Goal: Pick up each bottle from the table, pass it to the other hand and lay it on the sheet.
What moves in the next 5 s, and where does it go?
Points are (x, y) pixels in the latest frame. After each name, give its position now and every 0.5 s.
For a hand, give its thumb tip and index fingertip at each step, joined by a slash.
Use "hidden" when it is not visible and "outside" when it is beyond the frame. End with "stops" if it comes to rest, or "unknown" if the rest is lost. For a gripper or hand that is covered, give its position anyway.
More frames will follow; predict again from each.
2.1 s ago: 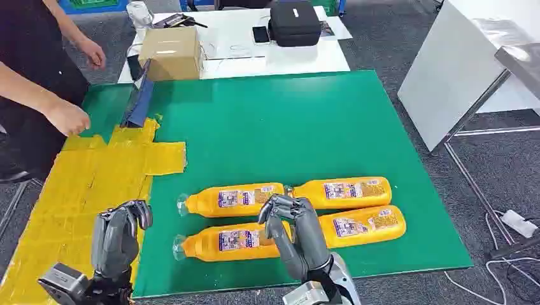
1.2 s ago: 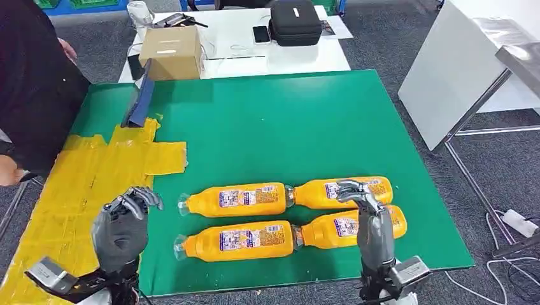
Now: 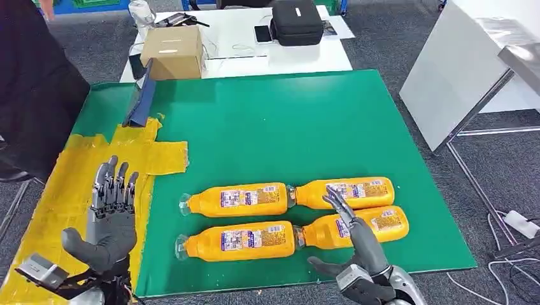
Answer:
orange detergent bottle: (354, 228) (354, 228) (354, 228) (354, 228) (354, 228) (353, 230) (356, 236) (349, 235) (339, 221) (340, 216) (341, 211)
left robot hand: (67, 232)/(103, 164) (61, 231)/(99, 164) (63, 227)/(103, 162) (70, 218)/(110, 156) (74, 214)/(114, 155) (75, 213)/(115, 155) (79, 208)/(118, 152) (85, 198)/(124, 144) (80, 183)/(119, 123) (77, 197)/(116, 137) (74, 212)/(113, 152)
right robot hand: (310, 259)/(325, 196) (405, 283)/(404, 213) (441, 271)/(430, 205) (425, 249)/(413, 196) (394, 240)/(384, 198) (377, 241)/(367, 202) (378, 252)/(367, 217) (373, 252)/(360, 217) (356, 242)/(352, 205) (347, 241)/(359, 201) (338, 241)/(366, 196)

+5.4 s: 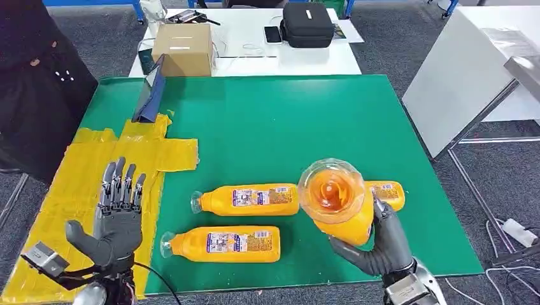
orange detergent bottle: (342, 206) (256, 177) (208, 182) (170, 191) (161, 202) (165, 207) (150, 184) (101, 207) (96, 208) (103, 209) (105, 209)
left robot hand: (72, 223)/(111, 163) (113, 222)/(116, 158) (152, 221)/(130, 157) (180, 224)/(148, 154) (188, 228)/(161, 160) (192, 233)/(165, 177) (169, 199)/(148, 155) (125, 219)/(125, 175) (133, 221)/(117, 178) (133, 225)/(125, 174) (126, 224)/(130, 166)
right robot hand: (331, 240)/(372, 192) (260, 217)/(277, 168) (226, 222)/(234, 172) (198, 231)/(199, 181) (188, 245)/(193, 195) (189, 249)/(196, 200) (209, 258)/(203, 195) (222, 258)/(212, 197) (224, 266)/(208, 210) (241, 268)/(218, 219) (254, 269)/(226, 226)
human hand on the left: outside outside outside outside outside outside outside outside (67, 95)/(77, 105) (64, 146)/(66, 162) (64, 188)/(58, 211)

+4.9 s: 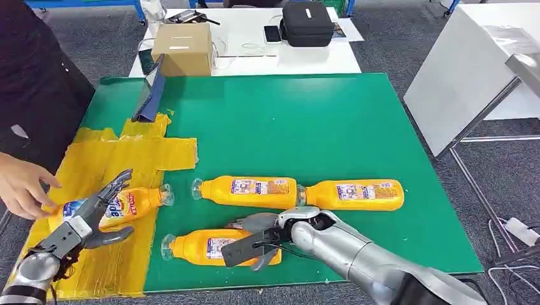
orange detergent bottle: (108, 210) (85, 203) (61, 196) (24, 192) (5, 175) (84, 83) (180, 52) stops
orange detergent bottle: (224, 248) (224, 246) (224, 244) (227, 192) (211, 178) (175, 194) (159, 231) (160, 235) (159, 233) (135, 220) (111, 207)
left robot hand: (132, 229)/(132, 171) (91, 205)/(113, 152) (47, 181)/(91, 135) (71, 205)/(79, 147) (121, 224)/(110, 156) (143, 235)/(132, 163) (155, 243)/(157, 172) (168, 244)/(164, 178) (175, 246)/(173, 206) (154, 236)/(153, 195) (133, 226)/(133, 184)
right robot hand: (254, 269)/(226, 226) (253, 268)/(227, 225) (251, 265)/(227, 223) (234, 239)/(252, 187) (217, 231)/(242, 174) (187, 243)/(205, 185) (181, 272)/(180, 215) (183, 276)/(179, 218) (182, 271)/(180, 216) (219, 242)/(218, 186) (256, 212)/(256, 156)
human hand on the left: (61, 186)/(57, 207) (65, 180)/(55, 209) (67, 171)/(51, 207) (58, 174)/(48, 205) outside (83, 45)/(89, 67) (181, 27)/(189, 39) (184, 29)/(192, 41) (69, 124)/(61, 135) (70, 134)/(63, 142) (72, 143)/(66, 150)

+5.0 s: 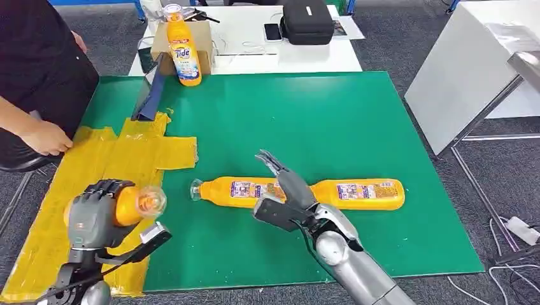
orange detergent bottle: (111, 207) (120, 206) (125, 207) (117, 211) (101, 209) (83, 207) (57, 208) (43, 196) (84, 133) (124, 69) (179, 52)
orange detergent bottle: (246, 192) (246, 192) (246, 192) (247, 195) (250, 203) (248, 204) (226, 182) (205, 168) (185, 185) (166, 202) (159, 209)
left robot hand: (133, 226)/(133, 184) (150, 224)/(150, 182) (157, 227)/(162, 184) (152, 232)/(170, 184) (151, 223)/(183, 173) (148, 216)/(188, 164) (138, 219)/(162, 160) (132, 222)/(144, 158) (147, 227)/(155, 160) (163, 231)/(166, 161) (170, 233)/(170, 175)
right robot hand: (256, 212)/(256, 156) (250, 201)/(250, 147) (245, 200)/(239, 150) (243, 212)/(235, 167) (248, 220)/(248, 178) (247, 225)/(255, 184) (226, 212)/(241, 171) (206, 205)/(226, 163) (190, 221)/(207, 177) (174, 238)/(188, 191) (165, 245)/(177, 194)
human hand on the left: (72, 143)/(66, 150) (69, 146)/(62, 152) (67, 150)/(61, 157) (65, 159)/(60, 172) (63, 175)/(57, 196) (64, 188)/(57, 216) (80, 195)/(74, 215) (95, 185)/(89, 199) (105, 109)/(97, 120) (116, 33)/(106, 40) (173, 12)/(169, 24)
human hand on the right: (82, 46)/(86, 51) (84, 49)/(89, 55) (85, 52)/(90, 57) (84, 53)/(88, 59) (82, 54)/(87, 60) (79, 55)/(84, 60) (69, 51)/(74, 56) (62, 49)/(67, 54) (70, 52)/(75, 56) (77, 54)/(82, 59) outside

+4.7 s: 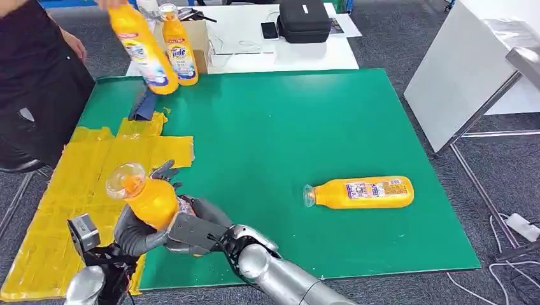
orange detergent bottle: (140, 44) (179, 54) (179, 57) (179, 58) (179, 59) stops
orange detergent bottle: (159, 209) (165, 211) (171, 221) (163, 230) (159, 222) (154, 214) (137, 210) (111, 207) (84, 204) (67, 207) (16, 215)
left robot hand: (169, 233)/(170, 162) (177, 234)/(172, 178) (183, 242)/(174, 190) (176, 250)/(173, 203) (178, 249)/(174, 201) (179, 247)/(175, 199) (175, 243)/(173, 193) (167, 237)/(168, 185) (159, 231)/(164, 177) (159, 227)/(165, 174) (166, 212)/(176, 160)
right robot hand: (167, 244)/(180, 197) (172, 245)/(179, 187) (224, 239)/(226, 175) (304, 229)/(309, 170) (347, 227)/(348, 171) (390, 226)/(388, 171) (400, 222)/(400, 170) (390, 217)/(393, 169) (380, 212)/(386, 169) (375, 211)/(381, 174) (357, 211)/(368, 178)
human hand on the left: (120, 3)/(110, 8) (175, 12)/(173, 25) (175, 12)/(179, 24) (161, 36)/(166, 44) (130, 92)/(133, 103) (99, 149)/(100, 162) (90, 173)/(92, 190) (95, 175)/(99, 196) (100, 178)/(107, 202) (132, 192)/(122, 207) (58, 189)/(53, 204)
human hand on the right: (80, 56)/(85, 60) outside outside outside outside (78, 56)/(84, 62) (78, 57)/(84, 62) (78, 58)/(84, 62) (78, 59)/(84, 62) (67, 56)/(72, 60) (83, 64)/(90, 66)

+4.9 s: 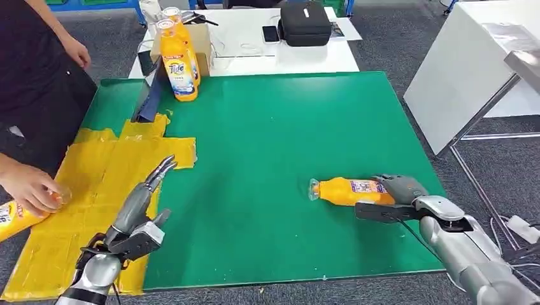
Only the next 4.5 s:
orange detergent bottle: (17, 217) (9, 208) (89, 138) (176, 65) (181, 74) stops
orange detergent bottle: (359, 192) (310, 176) (248, 185) (188, 198) (191, 206) (192, 207) (198, 209) (138, 210) (129, 194) (133, 191)
left robot hand: (168, 211)/(176, 160) (154, 214)/(176, 162) (178, 218)/(183, 158) (207, 223)/(192, 155) (208, 236)/(205, 172) (208, 236)/(201, 176) (208, 234)/(202, 181) (161, 224)/(165, 181) (160, 222)/(150, 172) (168, 206)/(143, 161)
right robot hand: (365, 211)/(374, 178) (311, 211)/(328, 179) (249, 228)/(269, 191) (189, 246)/(211, 204) (186, 255)/(211, 213) (187, 254)/(213, 213) (213, 243)/(224, 183) (288, 226)/(301, 167) (308, 220)/(321, 159) (310, 223)/(327, 164)
human hand on the left: (63, 191)/(58, 207) (20, 173)/(16, 185) (88, 98)/(88, 111) (167, 19)/(173, 35) (163, 38)/(172, 55) (41, 160)/(34, 168) (82, 144)/(81, 152) (79, 158)/(80, 165) (59, 179)/(59, 191) (101, 177)/(95, 198)
human hand on the right: (83, 64)/(89, 66) (89, 65)/(95, 66) (83, 62)/(88, 65) (75, 60)/(79, 63) outside (82, 57)/(88, 59) (105, 50)/(109, 41) outside (95, 11)/(106, 15) outside

